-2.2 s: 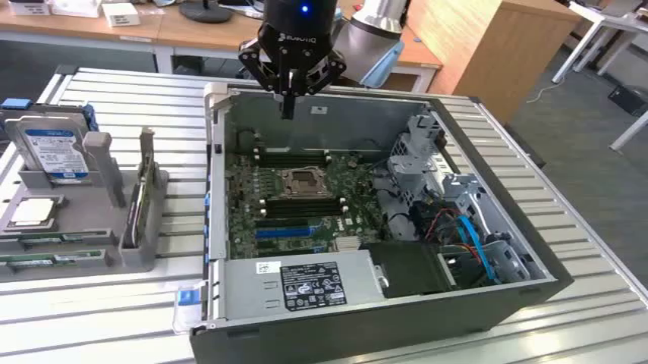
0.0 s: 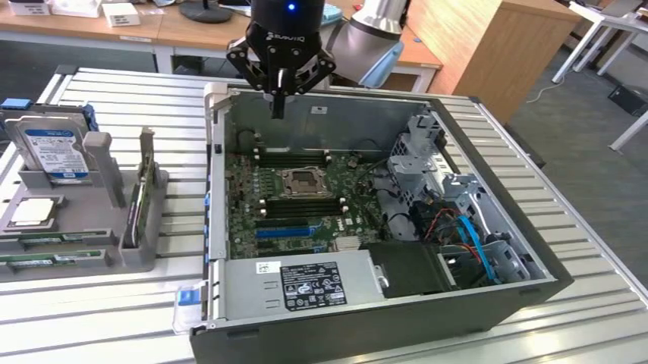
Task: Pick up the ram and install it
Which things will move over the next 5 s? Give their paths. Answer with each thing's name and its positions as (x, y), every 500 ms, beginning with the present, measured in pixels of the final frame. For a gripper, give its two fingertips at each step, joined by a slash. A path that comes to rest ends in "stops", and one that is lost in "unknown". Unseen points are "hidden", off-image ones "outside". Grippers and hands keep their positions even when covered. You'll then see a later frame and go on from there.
black two-finger gripper: (274, 118)/(280, 118) (267, 118)/(273, 118) (259, 118)/(265, 118) (252, 118)/(258, 118) (244, 117)/(250, 117) (236, 117)/(242, 117) (228, 117)/(234, 117) (219, 117)/(225, 117) (211, 117)/(217, 117) (203, 117)/(209, 117) (195, 116)/(201, 116)

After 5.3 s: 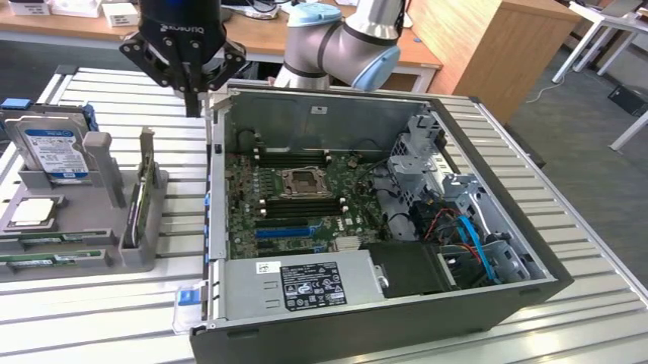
black two-finger gripper: (190, 116)/(196, 116) (180, 116)/(186, 116) (170, 116)/(176, 116) (160, 116)/(166, 116) (150, 116)/(156, 116) (138, 116)/(144, 116) (127, 116)/(133, 116) (118, 116)/(125, 116) (114, 116)/(120, 116) (112, 116)/(118, 116) (103, 116)/(109, 116)

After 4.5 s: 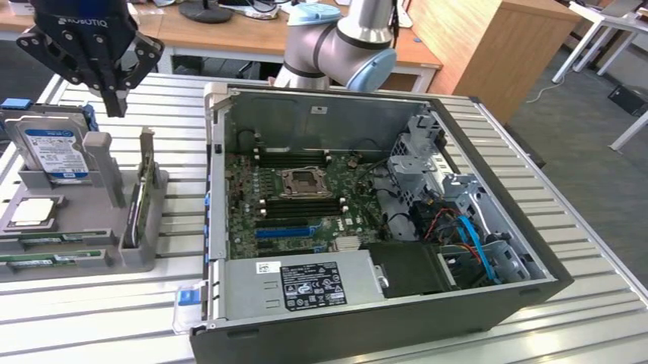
black two-finger gripper: (112, 116)/(118, 116) (103, 116)/(109, 116) (93, 115)/(99, 115) (84, 115)/(90, 115) (76, 115)/(82, 115) (72, 115)/(78, 115) (68, 115)/(74, 115) (63, 115)/(69, 115) (59, 116)/(65, 116) (57, 119)/(63, 119) (54, 121)/(60, 121)

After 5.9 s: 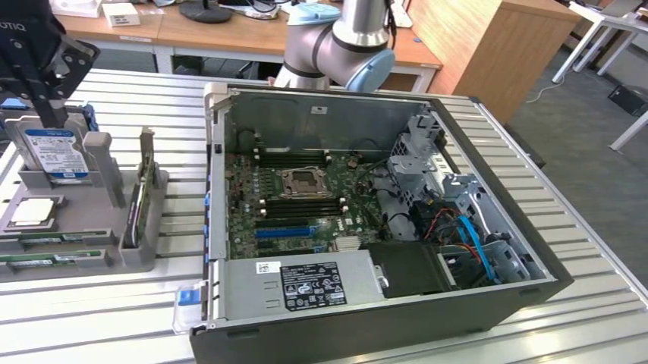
black two-finger gripper: (50, 126)/(56, 126) (37, 126)/(43, 126) (26, 126)/(32, 126) stops

